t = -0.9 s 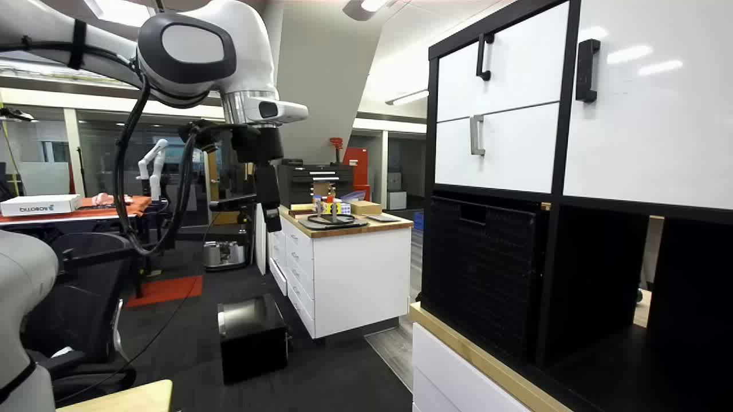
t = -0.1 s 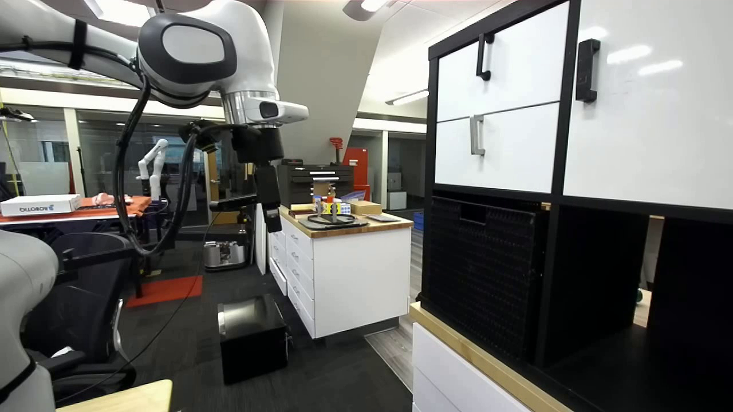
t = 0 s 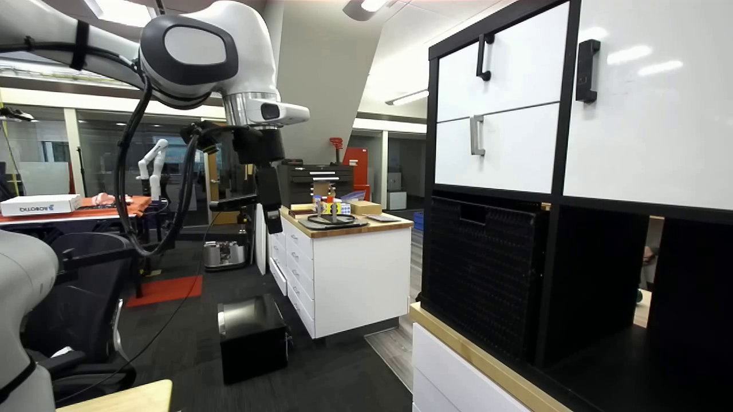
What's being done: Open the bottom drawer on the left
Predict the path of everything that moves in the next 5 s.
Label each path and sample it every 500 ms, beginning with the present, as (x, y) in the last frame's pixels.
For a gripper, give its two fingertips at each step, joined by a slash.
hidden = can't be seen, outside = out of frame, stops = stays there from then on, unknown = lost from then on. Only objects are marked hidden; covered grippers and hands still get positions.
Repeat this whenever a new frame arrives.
gripper: (277, 232)/(273, 223) (319, 245)/(308, 235) (374, 267)/(355, 255) (412, 248)/(385, 242) (413, 245)/(386, 239) (423, 240)/(393, 238) (447, 221)/(412, 228) (457, 203)/(424, 220) (454, 195)/(427, 218) (455, 193)/(431, 218) (460, 198)/(437, 224)

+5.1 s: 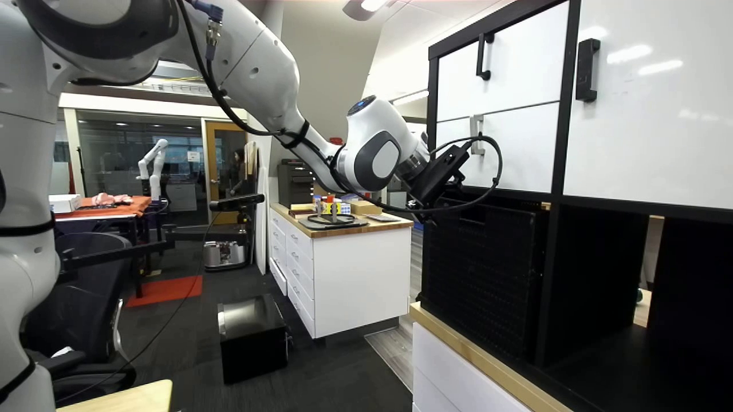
gripper: (461, 198)/(438, 224) (464, 205)/(445, 226) (464, 206)/(457, 215) (462, 205)/(456, 212) (448, 205)/(444, 210) (428, 189)/(428, 189) (415, 173)/(408, 179) (413, 175)/(390, 190) (415, 177)/(380, 193) (421, 189)/(382, 198) (429, 203)/(389, 209)

